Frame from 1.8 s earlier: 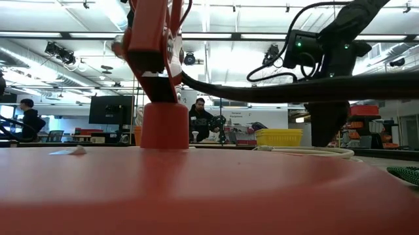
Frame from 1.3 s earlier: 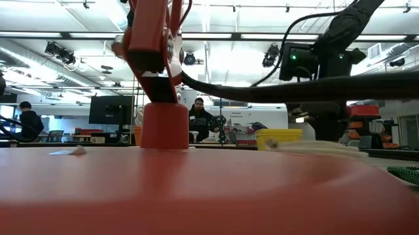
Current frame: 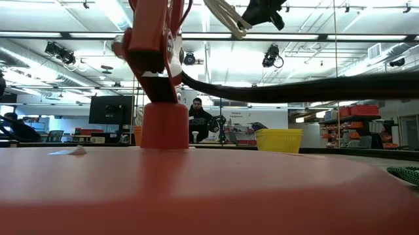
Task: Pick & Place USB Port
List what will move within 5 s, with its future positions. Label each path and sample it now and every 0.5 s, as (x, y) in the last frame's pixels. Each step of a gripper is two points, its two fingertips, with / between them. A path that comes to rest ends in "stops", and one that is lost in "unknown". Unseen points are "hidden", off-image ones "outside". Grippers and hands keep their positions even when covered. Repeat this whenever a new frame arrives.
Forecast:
coiled white cable: (224, 11) (215, 12) (219, 14) (211, 27) (202, 40) (195, 50) hidden hidden (152, 99) (151, 107) (152, 108)
robot's left gripper: outside (196, 12)/outside (204, 5)/outside (202, 9)/(202, 7) (201, 14)/(201, 13) (180, 41)/(180, 40) (155, 70)/(156, 70) (156, 76)/(156, 75) (145, 85)/(146, 84) (141, 93)/(141, 92) (145, 90)/(146, 89)
robot's right gripper: (238, 27)/(238, 27) (230, 26)/(230, 27) (232, 29)/(232, 29) (231, 29)/(233, 30) (234, 28)/(239, 33) (238, 30)/(245, 37) stops

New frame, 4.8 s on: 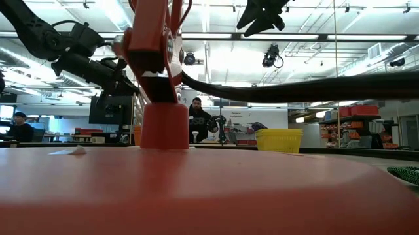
orange plastic basket: (155, 137) (155, 137) (154, 137) (152, 137) (150, 137) (149, 137) (146, 137) stops
coiled white cable: (154, 121) (154, 121) (153, 121) (151, 121) (150, 121) (148, 121) (145, 121) stops
robot's left gripper: (141, 93)/(141, 93) (147, 89)/(147, 88) (153, 103)/(154, 102) (152, 96)/(152, 96) (152, 97)/(153, 96) (154, 95)/(154, 95) (148, 97)/(148, 96) (141, 93)/(141, 93) (138, 97)/(139, 96) (132, 102)/(136, 99) (130, 101)/(138, 95)

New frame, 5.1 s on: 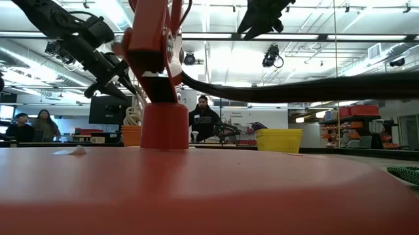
coiled white cable: (145, 106) (142, 110) (138, 114) (138, 114) (138, 114) (138, 115) (139, 116) (140, 117) (139, 116) stops
coiled white cable: (162, 148) (162, 148) (162, 148) (162, 148) (169, 148) (186, 149) (194, 149) (195, 149) (200, 148) (211, 140) (180, 73)
robot's left gripper: (128, 99)/(136, 93) (127, 86)/(133, 81) (135, 83)/(139, 78) (102, 100)/(107, 94) (100, 128)/(109, 123) (127, 155)/(147, 143) (146, 151)/(163, 140) (160, 153)/(176, 141) (165, 168)/(173, 163) (185, 143)/(187, 142) (168, 69)/(169, 68)
robot's right gripper: (238, 33)/(244, 39) (238, 33)/(244, 39) (237, 32)/(243, 38) (237, 33)/(243, 38) (238, 34)/(244, 39) (244, 39)/(248, 44) stops

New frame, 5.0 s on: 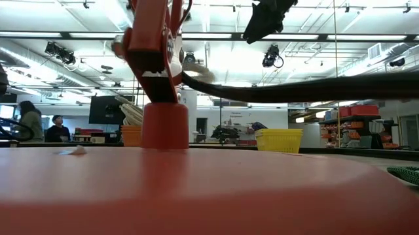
coiled white cable: (180, 73) (147, 73) (141, 95) (138, 103) (138, 105) (138, 105) (137, 105) (137, 107) stops
robot's left gripper: (168, 69)/(169, 68) (131, 65)/(131, 65) (132, 85)/(133, 85) (131, 94)/(131, 95) (134, 95)/(134, 95) (131, 95)/(131, 95) (128, 95)/(129, 95) (127, 95)/(129, 95) (121, 95)/(126, 96) (121, 93)/(126, 93) (111, 48)/(115, 45)
robot's right gripper: (244, 39)/(248, 43) (240, 35)/(245, 40) (237, 32)/(243, 39) (237, 32)/(243, 39) (238, 33)/(244, 39) (238, 33)/(244, 39) (238, 33)/(244, 39) (238, 33)/(243, 39) (239, 34)/(244, 40) (239, 37)/(244, 43) (244, 40)/(250, 43)

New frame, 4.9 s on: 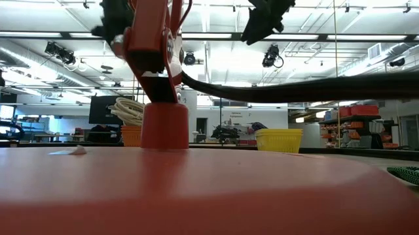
robot's left gripper: (117, 57)/(122, 56) (13, 31)/(14, 21) outside outside outside outside outside outside outside outside outside

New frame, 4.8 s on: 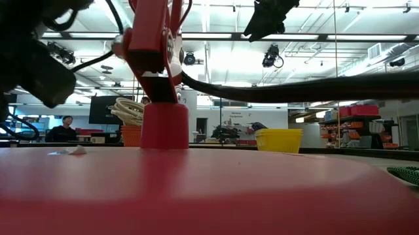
coiled white cable: hidden hidden hidden hidden hidden hidden hidden hidden hidden (115, 27) (127, 44)
robot's left gripper: outside outside outside (33, 124)/(33, 124) outside outside outside outside (11, 124)/(14, 122) (93, 20)/(96, 19) (108, 39)/(110, 39)
robot's right gripper: (244, 36)/(249, 41) (244, 36)/(249, 42) (244, 36)/(249, 42) (245, 37)/(249, 42) (244, 36)/(249, 41) (245, 38)/(250, 43) (245, 38)/(250, 43) (245, 38)/(250, 43) (244, 37)/(249, 42) (239, 44)/(244, 48) (236, 41)/(241, 46)

